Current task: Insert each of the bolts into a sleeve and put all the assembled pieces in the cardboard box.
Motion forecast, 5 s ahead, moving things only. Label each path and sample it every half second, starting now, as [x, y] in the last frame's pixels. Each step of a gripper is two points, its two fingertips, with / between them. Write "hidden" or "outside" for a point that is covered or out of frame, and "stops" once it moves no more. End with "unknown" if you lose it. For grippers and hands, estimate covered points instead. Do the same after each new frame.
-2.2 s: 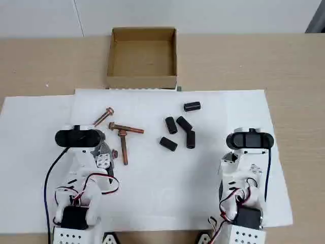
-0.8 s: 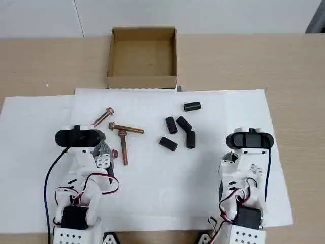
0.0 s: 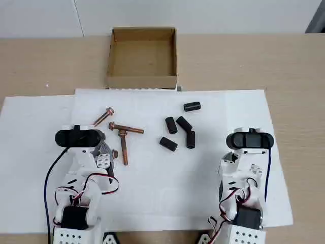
left gripper: [101, 133]/[97, 133] [101, 133]/[97, 133] [101, 133]/[97, 133] [101, 133]/[98, 133] [101, 134]/[98, 134] [88, 131]/[84, 130] [78, 122]/[73, 122] [74, 126]/[69, 127] [70, 138]/[64, 138] [71, 143]/[62, 144] [72, 144]/[63, 145]
right gripper: [233, 151]/[237, 151] [233, 151]/[237, 151] [233, 151]/[237, 151] [233, 151]/[237, 151] [233, 151]/[237, 151] [233, 151]/[237, 151] [228, 147]/[232, 147] [229, 137]/[233, 137] [205, 130]/[213, 129] [183, 134]/[198, 130] [181, 139]/[198, 135]

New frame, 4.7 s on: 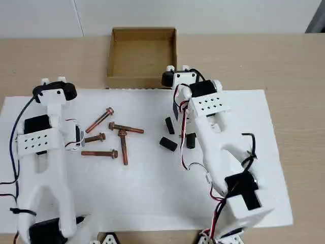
copper bolt: [100, 120] [100, 120] [100, 120] [100, 120] [100, 120] [100, 120] [100, 120] [100, 120] [100, 118] [98, 110] [97, 102]
black sleeve: [190, 139] [191, 139] [192, 140] [200, 141] [213, 143] [223, 143] [223, 142] [223, 142] [223, 142] hidden hidden
left gripper: [72, 144]/[62, 145] [72, 144]/[63, 145] [73, 144]/[63, 145] [79, 137]/[68, 136] [90, 127]/[77, 121] [99, 118]/[85, 110] [104, 120]/[91, 110] [108, 122]/[96, 113] [107, 120]/[98, 112] [104, 111]/[97, 105] [102, 102]/[96, 97]
right gripper: [180, 137]/[198, 133] [182, 140]/[198, 137] [185, 141]/[197, 138] [194, 142]/[205, 139] [207, 143]/[218, 141] [218, 144]/[228, 142] [217, 142]/[228, 140] [217, 142]/[228, 140] [217, 142]/[228, 140] [217, 140]/[227, 138] [216, 139]/[227, 136]

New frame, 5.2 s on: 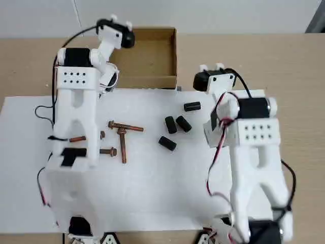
copper bolt: [96, 99] [111, 110] [119, 107] [122, 114] [132, 127] [139, 134] [148, 143] [155, 157] [160, 161] [170, 153] [178, 147]
black sleeve: hidden [221, 139] [208, 140] [175, 149] [161, 154] [157, 156] [157, 156] hidden [159, 156] [169, 149] [175, 135]
left gripper: [101, 99]/[95, 94] [115, 104]/[108, 102] [121, 98]/[114, 98] [122, 102]/[114, 105] [132, 114]/[123, 118] [139, 121]/[130, 126] [148, 130]/[139, 133] [155, 147]/[145, 148] [153, 154]/[140, 146] [125, 135]/[115, 132] [100, 135]/[96, 135]
right gripper: [216, 138]/[226, 135] [215, 140]/[226, 137] [202, 142]/[214, 138] [169, 152]/[180, 146] [156, 158]/[167, 150] [151, 160]/[162, 151] [151, 160]/[162, 152] [151, 161]/[162, 153] [153, 160]/[164, 152] [163, 152]/[174, 145] [168, 137]/[180, 132]

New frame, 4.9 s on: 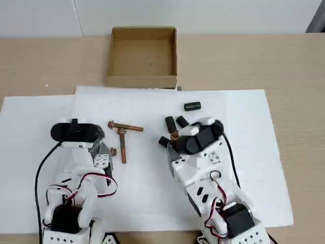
copper bolt: [178, 147] hidden hidden hidden hidden hidden hidden [165, 66] stops
black sleeve: [177, 144] [167, 99] [158, 55] hidden hidden hidden hidden [166, 63] stops
left gripper: [100, 134]/[95, 134] [102, 143]/[97, 142] [104, 152]/[99, 151] [105, 154]/[100, 154] stops
right gripper: [170, 145]/[182, 140] [162, 102]/[172, 97] [153, 58]/[163, 54] [151, 51]/[162, 46] [150, 52]/[163, 47] [154, 62]/[168, 57] [161, 95]/[176, 90] [167, 129]/[180, 123] [164, 148]/[174, 138] [162, 149]/[172, 138] [165, 149]/[171, 139]

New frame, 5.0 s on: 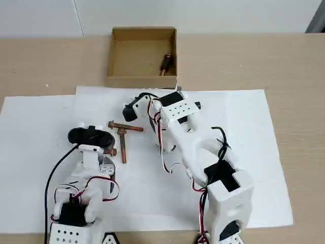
copper bolt: hidden hidden [87, 137] [87, 137] [87, 137] [87, 137] [87, 137] [87, 137] [87, 136] [89, 124] [97, 121]
black sleeve: [168, 144] hidden hidden hidden hidden hidden hidden hidden hidden [219, 156] [211, 152]
left gripper: [106, 155]/[101, 155] [105, 153]/[101, 153] [90, 141]/[86, 141] [84, 145]/[80, 141] [83, 148]/[76, 139] [85, 143]/[77, 132] [88, 142]/[81, 129] [93, 144]/[87, 131] [93, 139]/[90, 132] [97, 124]/[93, 119] [103, 119]/[98, 116]
right gripper: [165, 149]/[171, 139] [167, 143]/[174, 134] [196, 148]/[203, 139] [212, 159]/[220, 150] [216, 168]/[223, 159] [215, 169]/[223, 160] [215, 169]/[223, 160] [215, 169]/[223, 160] [215, 169]/[223, 160] [215, 163]/[224, 154] [206, 157]/[216, 149]

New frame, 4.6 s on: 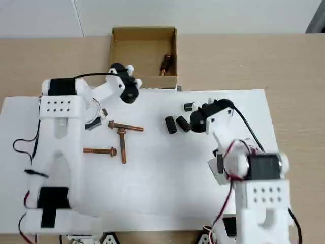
copper bolt: [90, 121] [98, 121] [107, 122] [116, 123] [128, 126] [135, 129] [138, 133] [140, 136] [144, 139] [150, 152] [153, 155]
black sleeve: [219, 156] [209, 151] [198, 146] [183, 143] [160, 149] [155, 153] [155, 153] [154, 152] [154, 152] [152, 152] [151, 151]
left gripper: [97, 121]/[94, 115] [105, 119]/[100, 116] [112, 117]/[105, 116] [120, 116]/[111, 118] [128, 120]/[119, 124] [135, 123]/[126, 126] [138, 127]/[129, 130] [141, 130]/[132, 132] [145, 132]/[136, 134] [152, 146]/[142, 145] [155, 155]/[142, 145]
right gripper: [215, 161]/[224, 152] [204, 156]/[214, 148] [192, 150]/[203, 143] [177, 147]/[189, 140] [155, 154]/[166, 146] [150, 158]/[160, 150] [150, 158]/[160, 150] [149, 158]/[160, 149] [149, 158]/[159, 149] stops

